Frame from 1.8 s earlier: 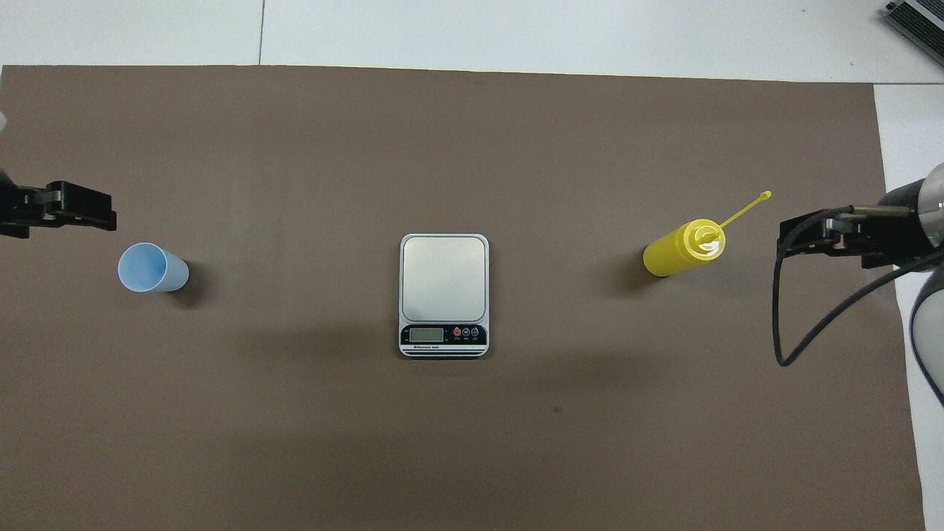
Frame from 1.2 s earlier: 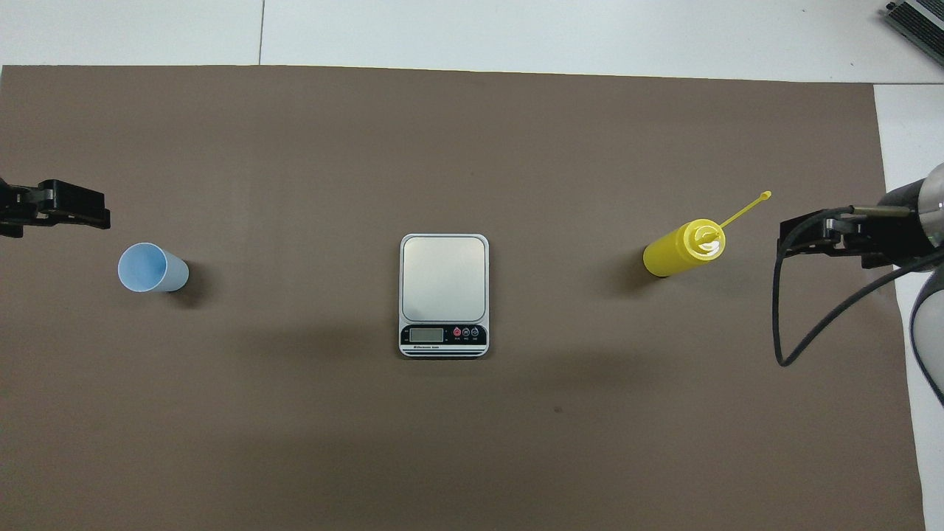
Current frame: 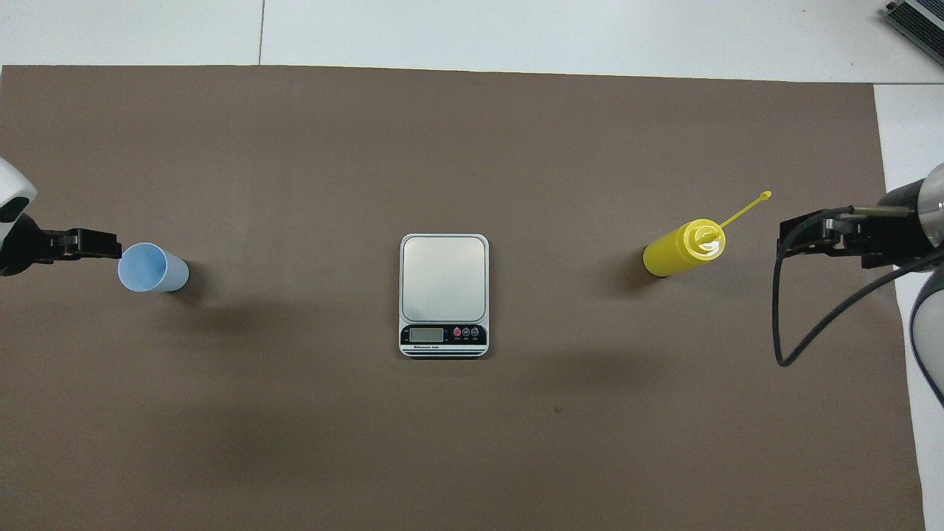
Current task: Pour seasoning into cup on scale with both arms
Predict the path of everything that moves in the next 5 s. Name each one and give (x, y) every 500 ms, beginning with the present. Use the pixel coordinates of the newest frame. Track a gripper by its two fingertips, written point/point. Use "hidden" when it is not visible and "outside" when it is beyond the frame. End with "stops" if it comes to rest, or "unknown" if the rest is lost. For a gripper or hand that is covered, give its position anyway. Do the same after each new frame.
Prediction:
light blue cup: (152, 268) (152, 268) (152, 268) (152, 268) (154, 272) (154, 273) (150, 250) (202, 213) (281, 212) (344, 216) (387, 227)
robot's left gripper: (113, 249)/(48, 254) (130, 260)/(71, 267) (145, 269)/(89, 276) (159, 272)/(106, 280) (146, 276)/(130, 278) (139, 275)/(136, 275) (132, 254)/(129, 254) (179, 216)/(176, 217) (269, 225)/(266, 226) (331, 234)/(329, 236) (383, 234)/(381, 236)

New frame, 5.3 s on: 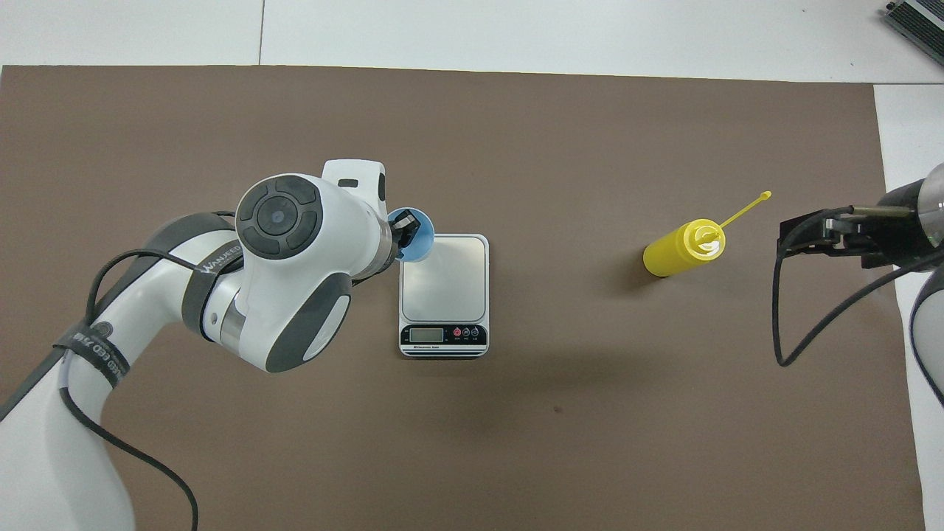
light blue cup: (409, 235) (421, 260) stops
robot's left gripper: (396, 249)/(394, 251) (409, 273)/(407, 275) (416, 276)/(414, 278) (424, 262)/(396, 287) (404, 231)/(369, 260) (329, 203)/(286, 226) (179, 188)/(130, 202) (124, 211)/(72, 219) (129, 232)/(73, 241) (106, 226)/(34, 236) (109, 218)/(27, 228)
robot's right gripper: (865, 257)/(784, 247) (865, 257)/(784, 247) (865, 257)/(784, 247) (865, 257)/(785, 247) (845, 245)/(768, 238) (827, 243)/(763, 249) (796, 234)/(749, 251) (765, 238)/(733, 265) (737, 233)/(709, 268) (712, 229)/(684, 266) (694, 230)/(666, 265)

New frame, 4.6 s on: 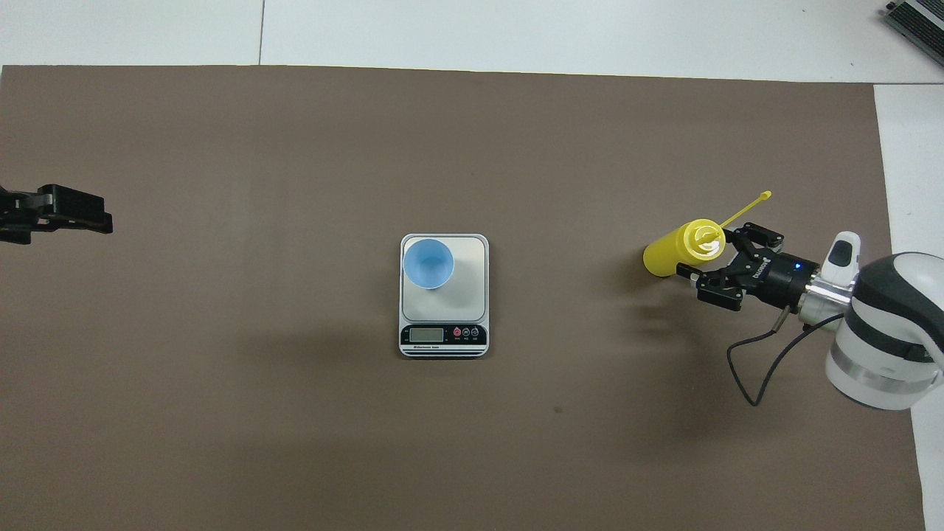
yellow squeeze bottle: (684, 248) (684, 248) (683, 245) (676, 236) (662, 221) (644, 208) (602, 215) (560, 228) (546, 223) (537, 209) (529, 198)
robot's right gripper: (705, 230)/(677, 265) (692, 230)/(664, 265) (685, 231)/(665, 256) (677, 226)/(658, 248) (661, 207)/(641, 230) (655, 193)/(635, 219) (607, 197)/(586, 227) (571, 215)/(553, 248) (574, 207)/(556, 243) (546, 184)/(534, 221) (527, 176)/(526, 212)

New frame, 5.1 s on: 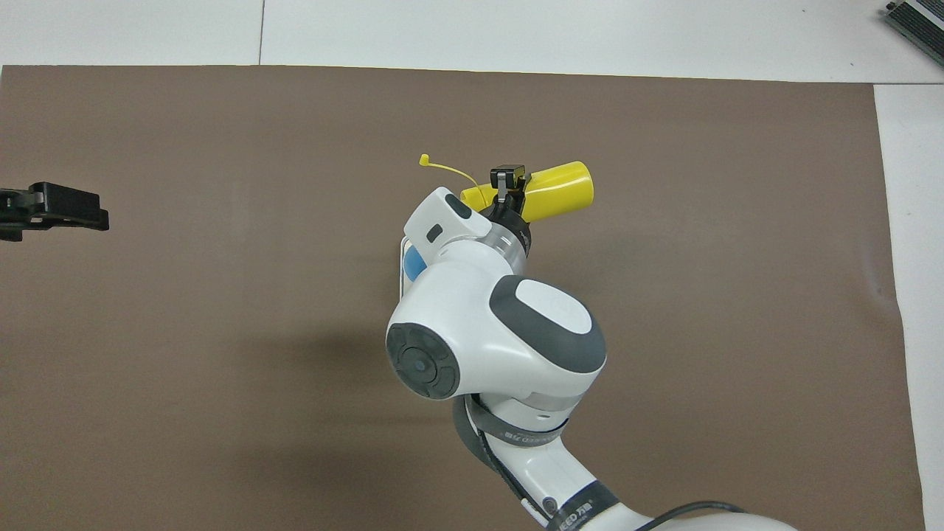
yellow squeeze bottle: (527, 195) (504, 205) (514, 201) (512, 210) (512, 212) (511, 213) (511, 218) (531, 220) (583, 227) (629, 231) (677, 222)
robot's right gripper: (522, 174)/(525, 210) (499, 183)/(512, 214) (508, 181)/(522, 209) (503, 192)/(518, 219) (503, 195)/(519, 221) (502, 195)/(517, 222) (505, 197)/(516, 224) (534, 197)/(530, 230) (592, 203)/(575, 236) (643, 210)/(618, 242) (688, 203)/(660, 233)

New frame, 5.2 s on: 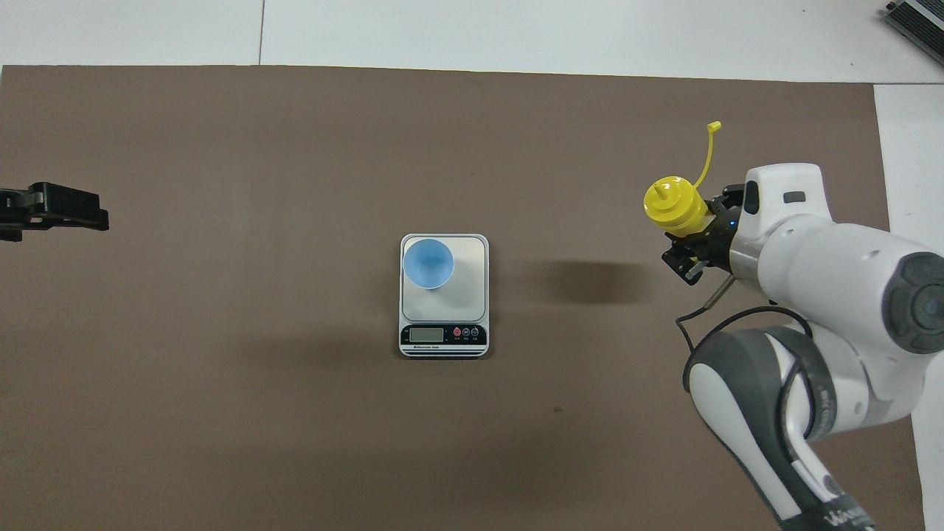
yellow squeeze bottle: (692, 218) (726, 223) (710, 234) (693, 243) (694, 246) (700, 245) stops
robot's right gripper: (700, 203)/(674, 233) (737, 207)/(716, 236) (710, 216)/(691, 243) (693, 227)/(672, 254) (707, 220)/(674, 262) (744, 223)/(712, 269) (792, 218)/(761, 269) (842, 198)/(804, 252) (843, 186)/(796, 237) (847, 189)/(777, 210) (855, 207)/(771, 209)

